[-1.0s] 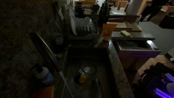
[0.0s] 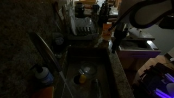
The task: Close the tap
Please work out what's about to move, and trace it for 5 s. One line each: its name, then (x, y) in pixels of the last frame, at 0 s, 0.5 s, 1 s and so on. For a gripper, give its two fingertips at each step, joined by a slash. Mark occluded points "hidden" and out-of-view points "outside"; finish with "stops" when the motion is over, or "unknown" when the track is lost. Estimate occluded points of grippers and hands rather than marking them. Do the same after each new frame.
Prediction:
black robot gripper: (113, 53)/(112, 50) (103, 57)/(102, 53) (93, 61)/(92, 56) (77, 58)/(78, 54) (60, 55)/(63, 51) (56, 55)/(59, 50) (52, 54)/(55, 50) (48, 54)/(51, 49) (48, 55)/(50, 51) (47, 56)/(49, 53) (49, 55)/(49, 53)

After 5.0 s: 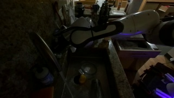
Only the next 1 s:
metal tap lever handle: (51, 56) (50, 55) (47, 54)
black robot gripper: (49, 55)/(49, 53) (47, 53)/(48, 52) (46, 49)/(47, 48)

